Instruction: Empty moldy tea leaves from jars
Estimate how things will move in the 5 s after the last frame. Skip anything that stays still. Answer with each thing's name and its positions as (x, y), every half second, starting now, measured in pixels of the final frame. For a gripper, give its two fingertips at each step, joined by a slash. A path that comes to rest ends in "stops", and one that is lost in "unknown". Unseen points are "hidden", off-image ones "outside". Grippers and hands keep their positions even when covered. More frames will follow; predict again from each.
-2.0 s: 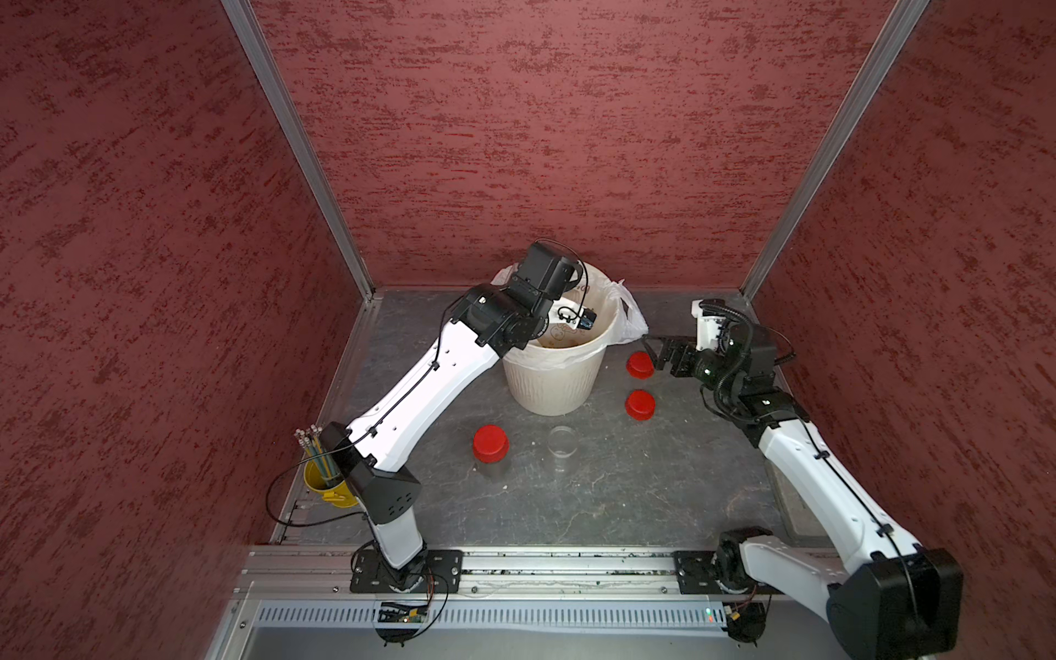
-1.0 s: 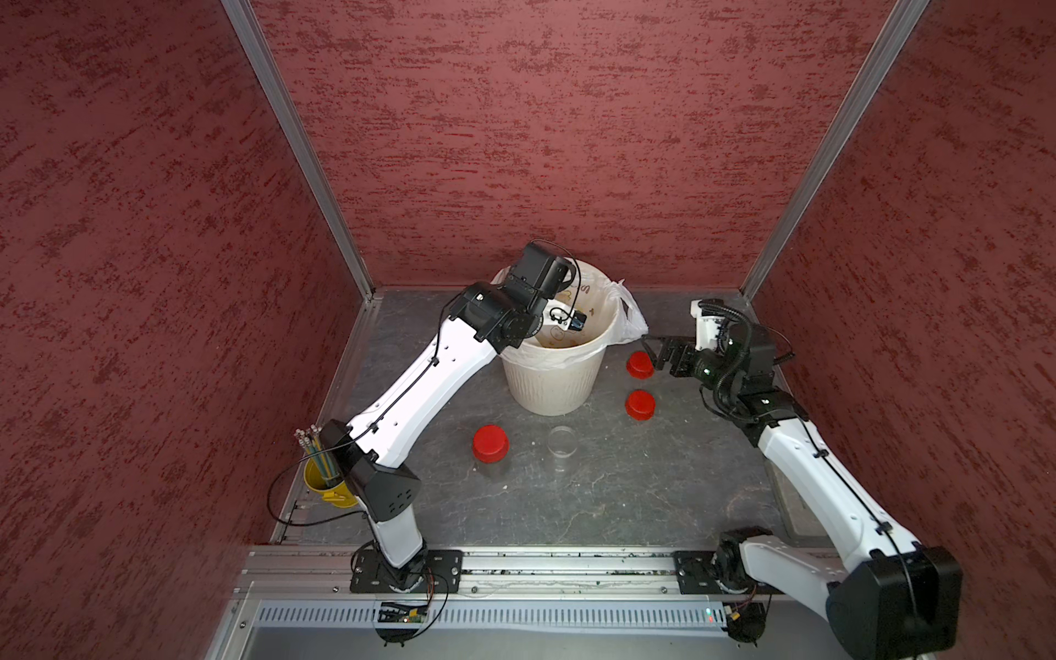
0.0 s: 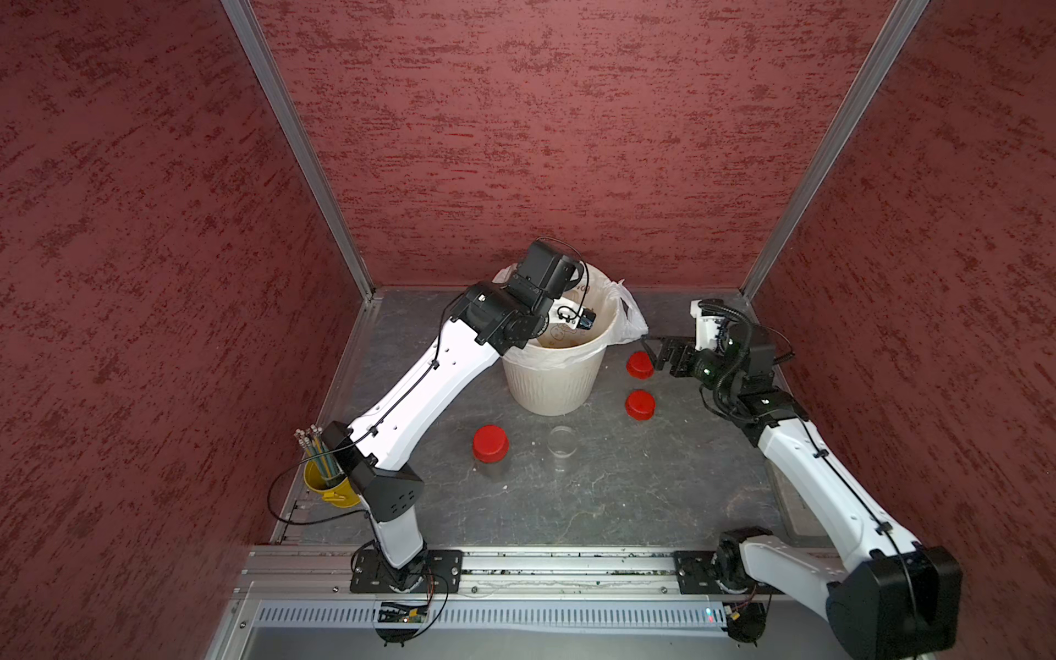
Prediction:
clear open jar: (559, 320) (554, 312) (540, 290) (539, 287) (540, 287) (540, 287) (540, 287) (541, 287) (543, 287) (545, 287) (563, 288)
robot's left gripper: (534, 269)/(521, 302) (534, 268)/(523, 301) (515, 262)/(521, 298) (522, 270)/(529, 306) (523, 270)/(530, 306) (524, 270)/(531, 306) (525, 271)/(531, 306) (525, 271)/(531, 306) (525, 270)/(531, 307) (525, 266)/(531, 307) (509, 260)/(524, 309)
robot's right gripper: (642, 337)/(672, 340) (640, 338)/(669, 340) (645, 318)/(669, 311) (610, 299)/(626, 289) (581, 292)/(594, 284) (568, 287)/(579, 280) (560, 285)/(569, 279) (557, 286)/(562, 282) (558, 285)/(559, 284) (558, 286)/(559, 285) (578, 275)/(579, 275)

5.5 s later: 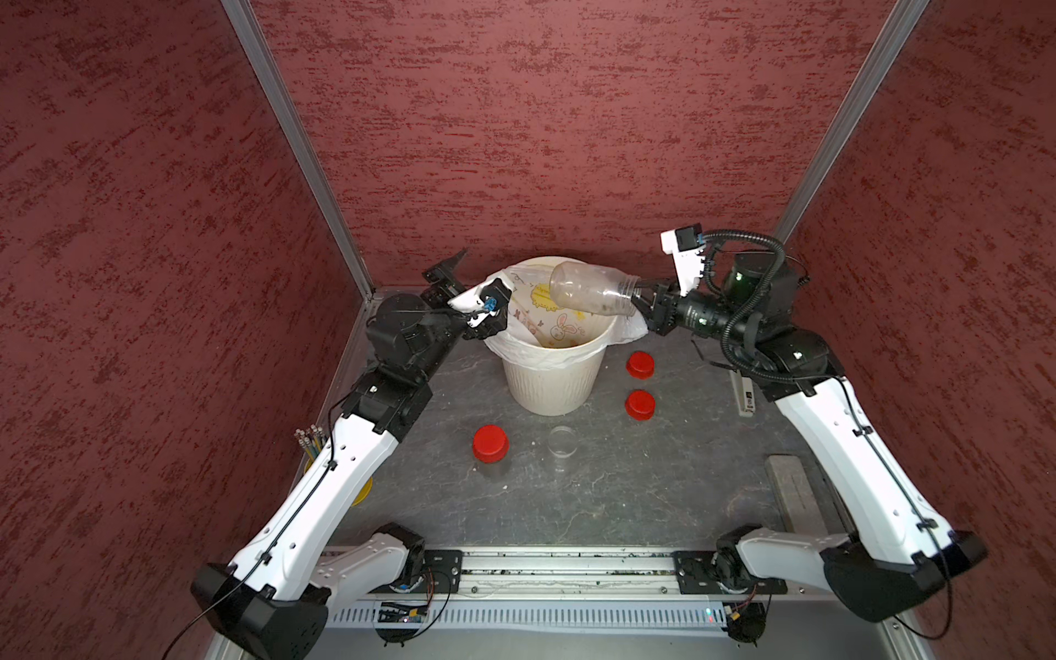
clear open jar: (592, 289) (608, 352) (620, 390) (623, 408) (622, 421) (623, 425) (623, 430) (624, 432) stops
robot's left gripper: (469, 250)/(507, 292) (463, 250)/(507, 288) (460, 248)/(506, 286) (458, 247)/(505, 286) (460, 250)/(506, 289) (461, 251)/(506, 291) (464, 253)/(508, 293) (464, 253)/(508, 294) (464, 254)/(508, 294) (464, 254)/(508, 294) (428, 262)/(481, 290)
robot's right gripper: (620, 287)/(622, 286) (626, 359)/(628, 358) (649, 387)/(652, 386) (647, 403)/(650, 402) (646, 426)/(649, 426) (643, 430)/(646, 429) (643, 432)/(646, 431) (640, 434)/(645, 432) (631, 433)/(649, 428) (619, 416)/(654, 408) (574, 391)/(607, 371)

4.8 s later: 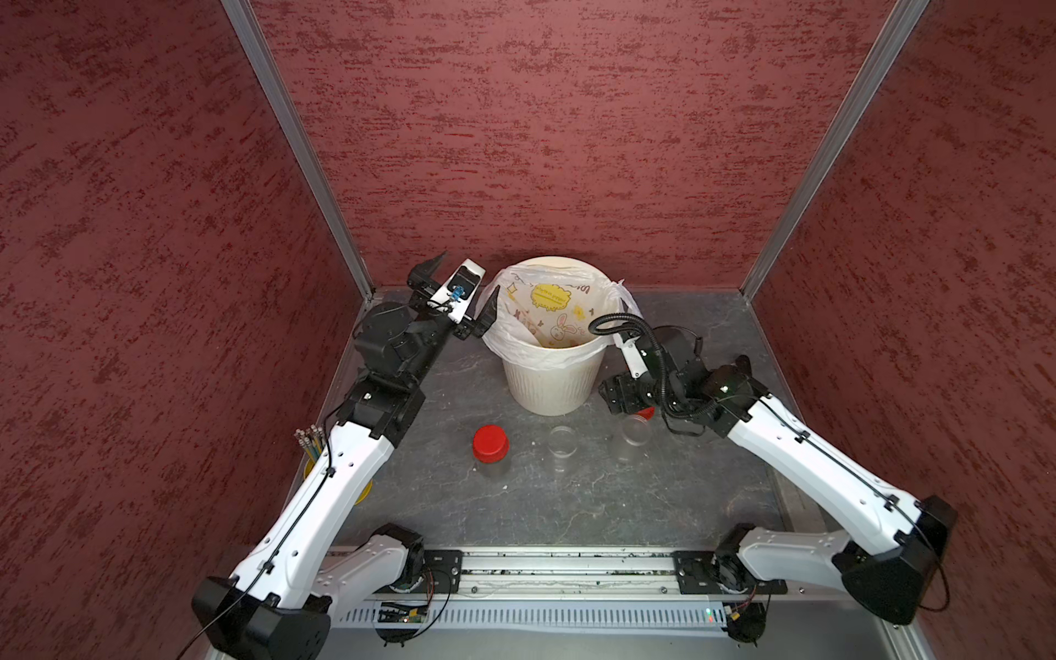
jar of dark tea leaves: (490, 452) (490, 452) (490, 452) (490, 452) (490, 452) (490, 452) (491, 451) (494, 441) (499, 423) (512, 389) (527, 360)
red jar lid: (490, 442) (490, 442) (490, 442) (490, 442) (490, 442) (490, 442) (490, 441) (493, 431) (499, 410) (516, 374) (533, 342)
robot's left gripper: (447, 253)/(496, 286) (422, 277)/(475, 300) (417, 281)/(471, 300) (411, 282)/(466, 299) (407, 282)/(462, 299) (406, 284)/(461, 301) (403, 284)/(459, 301) (402, 284)/(458, 301) (405, 287)/(458, 305) (439, 299)/(481, 331) (472, 320)/(495, 368)
robot's right gripper: (598, 391)/(632, 379) (535, 414)/(560, 381) (492, 448)/(514, 412) (473, 446)/(496, 411) (475, 456)/(497, 422) (474, 458)/(495, 426) (476, 457)/(494, 429) (478, 455)/(494, 429) (484, 434)/(503, 409) (506, 377)/(529, 355) (520, 353)/(543, 332)

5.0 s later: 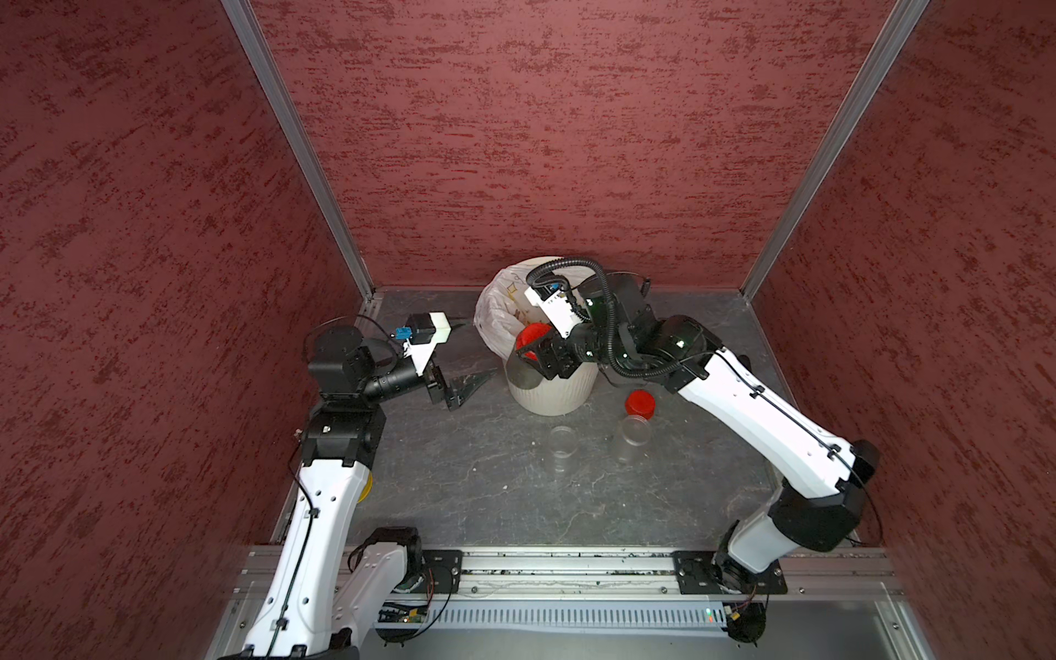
jar of dark tea leaves: (528, 358) (520, 349) (514, 350) (511, 348) (509, 345) stops
red jar lid: (535, 340) (530, 329) (527, 331) (527, 328) (525, 325) stops
robot's left gripper: (473, 321)/(496, 370) (494, 329)/(513, 377) (501, 327)/(520, 373) stops
robot's right gripper: (520, 351)/(544, 330) (515, 342)/(537, 318) (511, 346)/(531, 322) (509, 342)/(527, 318) (508, 340)/(526, 315) (506, 339)/(525, 314) stops

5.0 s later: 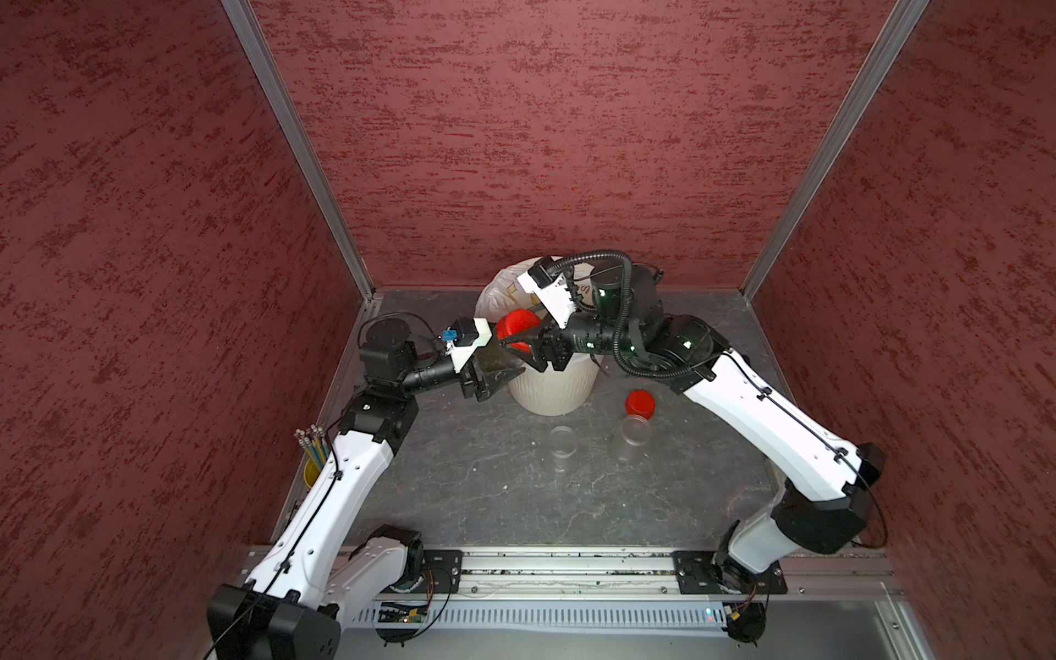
robot's right gripper: (500, 344)/(519, 320) (502, 345)/(521, 321) (504, 344)/(523, 320) (508, 346)/(532, 316) (513, 344)/(534, 317) (513, 344)/(529, 318) (515, 348)/(529, 321) (519, 358)/(523, 323) (513, 360)/(522, 314) (520, 334)/(547, 294) (504, 344)/(531, 311)

